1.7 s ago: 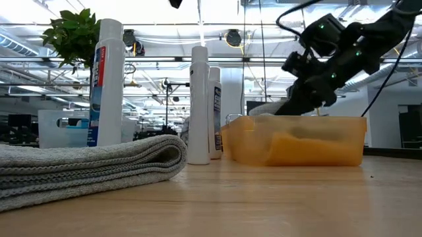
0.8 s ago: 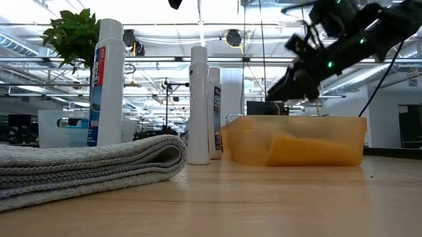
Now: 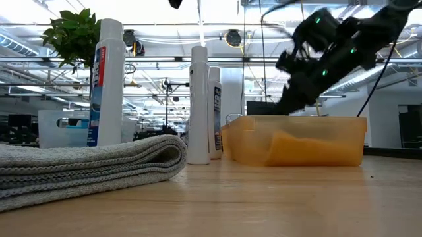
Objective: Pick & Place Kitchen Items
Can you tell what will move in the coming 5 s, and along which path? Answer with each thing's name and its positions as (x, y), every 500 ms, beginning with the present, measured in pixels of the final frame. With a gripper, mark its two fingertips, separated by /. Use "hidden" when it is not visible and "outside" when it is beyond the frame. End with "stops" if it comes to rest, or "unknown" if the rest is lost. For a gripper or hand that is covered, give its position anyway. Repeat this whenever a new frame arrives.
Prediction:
white plastic restorer bottle with blue and red label: (106, 96) (106, 96) (106, 96) (106, 96) (106, 96) (106, 96) (106, 96) (106, 96) (107, 95) (108, 95) (118, 96)
robot's left gripper: outside outside outside outside outside (79, 70)/(72, 67) (94, 100)/(86, 92) (106, 111)/(84, 110) (122, 107)/(91, 102) (126, 103)/(99, 94) (116, 102)/(94, 101)
robot's right gripper: (270, 110)/(270, 110) (268, 112)/(268, 112) (263, 60)/(263, 60) (266, 54)/(266, 54) (265, 50)/(265, 50) (267, 43)/(267, 43) stops

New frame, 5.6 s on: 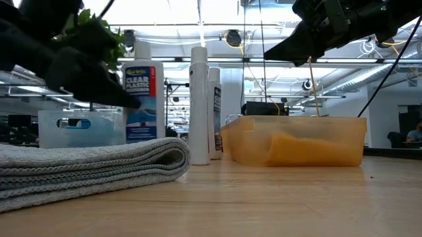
white plastic restorer bottle with blue and red label: (144, 103) (146, 108) (148, 112) stops
robot's left gripper: (144, 106)/(141, 105) (148, 115)/(149, 109) (150, 97)/(150, 88) (141, 38)/(130, 17) (132, 53)/(99, 27) (104, 114)/(101, 113) (83, 151)/(80, 151) outside (140, 95)/(125, 87) (156, 159)/(121, 154) (132, 183)/(105, 177)

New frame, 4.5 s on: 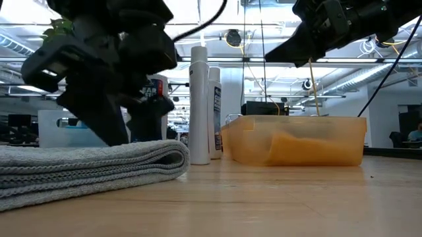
folded gray waffle towel: (84, 171) (86, 171) (86, 146) (179, 91) (214, 84) (236, 86) (233, 91) (232, 94) (238, 62) (245, 40) (263, 54)
robot's left gripper: (156, 159)/(121, 154) (132, 183)/(105, 177) (112, 166)/(108, 165) (174, 10)/(173, 9) outside (233, 22)/(233, 21) (232, 29)/(233, 28) (230, 32)/(231, 31) (231, 12)/(232, 10) outside outside
robot's right gripper: (268, 48)/(268, 48) (268, 48)/(268, 48) (269, 48)/(268, 48) (267, 44)/(267, 44) (266, 41)/(266, 42) outside/(261, 10) outside/(241, 19) (240, 21)/(239, 32) (249, 18)/(248, 18) outside outside

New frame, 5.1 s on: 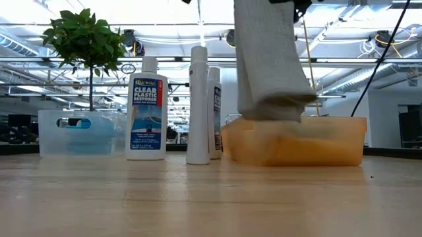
gray cloth: (298, 132) (298, 132) (298, 132) (298, 132) (298, 132) (297, 133) (294, 134) (289, 135) stops
folded gray waffle towel: (270, 59) (277, 58) (297, 53) (298, 76) (299, 100) (300, 120) (299, 124) (295, 125) (292, 127) stops
translucent orange bin: (295, 140) (295, 140) (295, 140) (295, 140) (295, 140) (294, 140) (291, 141) (287, 141) stops
robot's left gripper: outside outside (181, 8)/outside (180, 16)/outside stops
robot's right gripper: outside (280, 1)/(280, 1) outside (288, 36)/(288, 36) (281, 74)/(281, 74) (281, 96)/(281, 96) (284, 112)/(284, 112) (281, 117)/(281, 117) (281, 110)/(281, 110) (276, 95)/(278, 98) (279, 77)/(281, 85)

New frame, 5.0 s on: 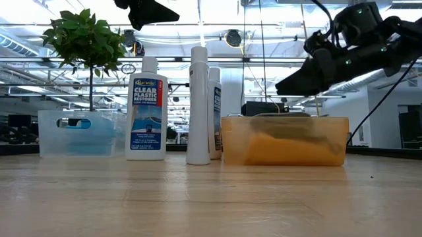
robot's right gripper: (279, 77)/(281, 85) (278, 32)/(278, 44) (306, 14)/(299, 31) (322, 27)/(313, 46) (334, 18)/(322, 36) (334, 5)/(323, 22) (333, 0)/(323, 16) (330, 3)/(321, 18) (330, 4)/(320, 20) (323, 18)/(318, 26) (297, 46)/(297, 46)

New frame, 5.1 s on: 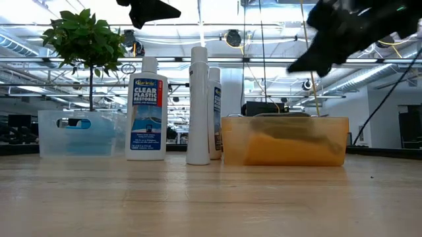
white plastic restorer bottle with blue and red label: (147, 112) (147, 112) (147, 112) (147, 112) (148, 112) (153, 94) (159, 72) (171, 51) (205, 37) (234, 36) (239, 52)
robot's left gripper: (181, 14)/outside outside (185, 0)/outside (138, 48)/(139, 32) (136, 83)/(136, 68) (155, 98)/(156, 90) (158, 96)/(159, 94) (166, 27)/(168, 22) (204, 20)/(206, 17) (243, 28)/(245, 25) (244, 43)/(246, 40)
robot's right gripper: (288, 62)/(288, 62) (283, 129)/(283, 129) (278, 73)/(278, 73) (289, 74)/(289, 74) (288, 74)/(288, 74) (288, 73)/(288, 73) (288, 73)/(288, 73) (286, 69)/(286, 69) (278, 57)/(278, 57) (273, 22)/(273, 31) (250, 17)/(253, 27)

